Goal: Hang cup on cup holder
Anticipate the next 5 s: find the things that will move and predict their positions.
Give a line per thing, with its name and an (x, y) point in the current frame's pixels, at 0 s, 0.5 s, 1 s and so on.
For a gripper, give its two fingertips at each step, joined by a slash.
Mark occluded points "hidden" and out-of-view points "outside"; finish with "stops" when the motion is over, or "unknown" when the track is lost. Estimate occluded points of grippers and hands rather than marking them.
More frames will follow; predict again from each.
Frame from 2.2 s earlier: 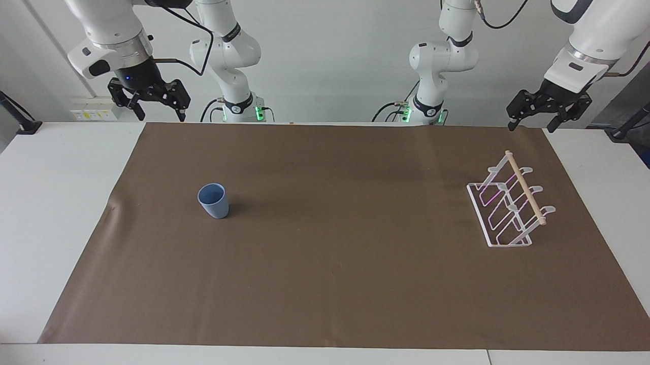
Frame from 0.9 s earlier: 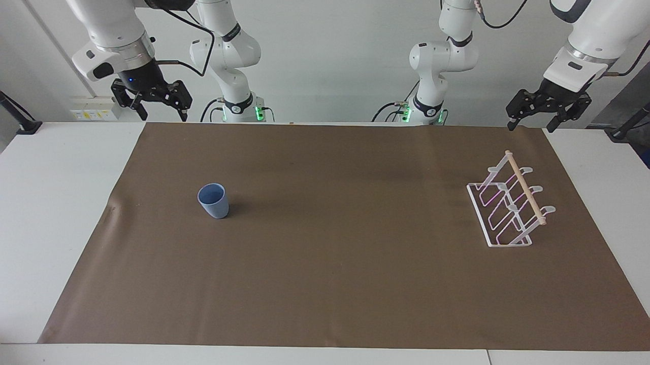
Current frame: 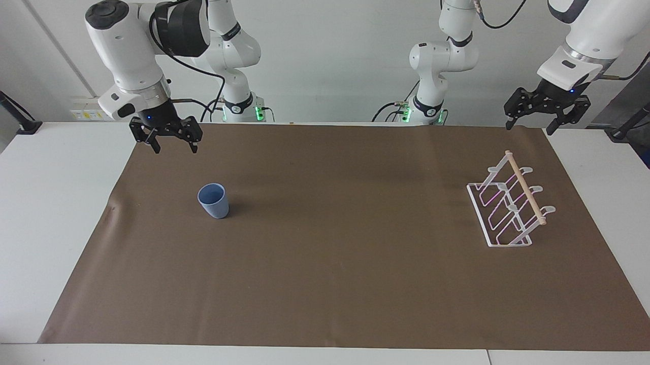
blue plastic cup: (213, 201) (213, 201) (213, 201) (213, 201) (212, 202) (211, 199) (226, 183) (250, 167) (290, 139) (321, 119) (345, 116)
robot's left gripper: (511, 127)/(549, 132) (510, 128)/(548, 132) (510, 127)/(548, 132) (510, 127)/(548, 132) (510, 127)/(548, 132) (509, 127)/(547, 132) (509, 127)/(547, 132) (511, 127)/(549, 132) (516, 124)/(554, 128) (494, 122)/(527, 132) (470, 125)/(494, 128)
robot's right gripper: (159, 149)/(193, 149) (172, 180)/(204, 177) (176, 204)/(206, 199) (182, 204)/(209, 199) (195, 204)/(199, 203) (196, 200)/(197, 199) (209, 181)/(210, 180) (239, 168)/(240, 167) (275, 144)/(275, 143) (308, 130)/(308, 129) (330, 126)/(330, 124)

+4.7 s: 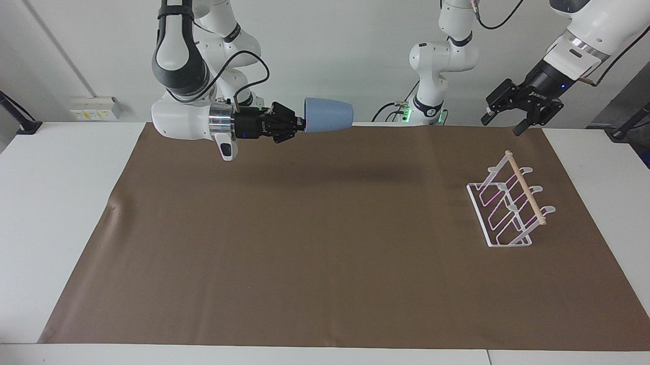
blue plastic cup: (328, 115) (353, 117) (362, 117) (370, 118) (373, 119) (373, 119) (373, 119) (372, 119) (371, 119) (371, 119) (386, 129)
robot's left gripper: (487, 123)/(517, 132) (462, 126)/(484, 126) (440, 130)/(452, 119) (414, 134)/(418, 116) (399, 134)/(398, 113) (388, 134)/(385, 113) (381, 134)/(375, 113) (378, 137)/(374, 120) (377, 137)/(374, 121) (376, 137)/(373, 121) (389, 146)/(391, 132)
robot's right gripper: (313, 126)/(313, 125) (338, 127)/(338, 125) (354, 127)/(354, 126) (356, 128)/(356, 127) (357, 128)/(357, 127) (357, 128)/(357, 127) (356, 128)/(357, 127) (356, 128)/(356, 127) (356, 129)/(356, 127) (340, 142)/(342, 124) (294, 165)/(306, 149)

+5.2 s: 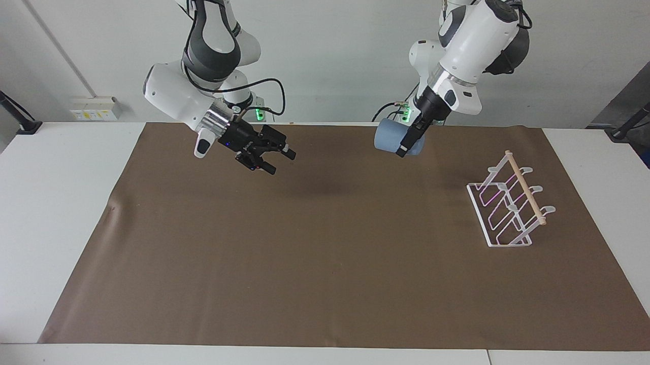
blue plastic cup: (398, 138) (438, 155) (478, 174) (503, 192) (511, 201) (513, 204) (513, 205) (512, 209) (511, 212) (506, 217) (501, 219)
robot's left gripper: (400, 155)/(407, 144) (433, 170)/(452, 166) (471, 185)/(497, 187) (492, 201)/(519, 204) (501, 209)/(530, 213) (500, 212)/(529, 216) (501, 213)/(530, 216) (504, 217)/(531, 220) (501, 220)/(529, 223) (498, 213)/(530, 218) (510, 184)/(544, 189)
robot's right gripper: (277, 171)/(295, 157) (218, 180)/(249, 173) (177, 157)/(211, 156) (140, 131)/(175, 133) (149, 132)/(185, 134) (150, 132)/(185, 134) (149, 130)/(184, 132) (149, 124)/(186, 126) stops

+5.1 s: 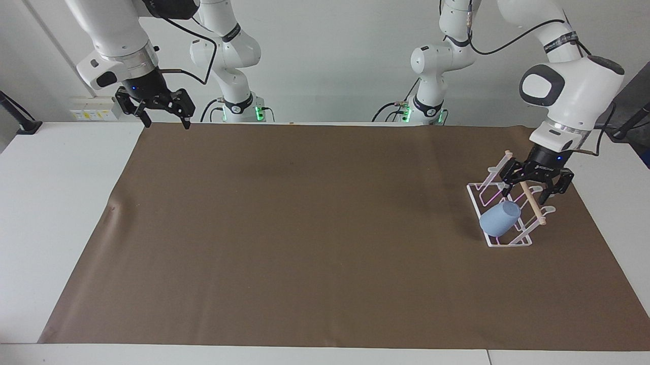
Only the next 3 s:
robot's left gripper: (510, 178)/(544, 182) (502, 153)/(536, 153) (503, 138)/(538, 138) (503, 131)/(538, 131) (499, 130)/(534, 131) (505, 128)/(539, 129) (508, 124)/(543, 124)

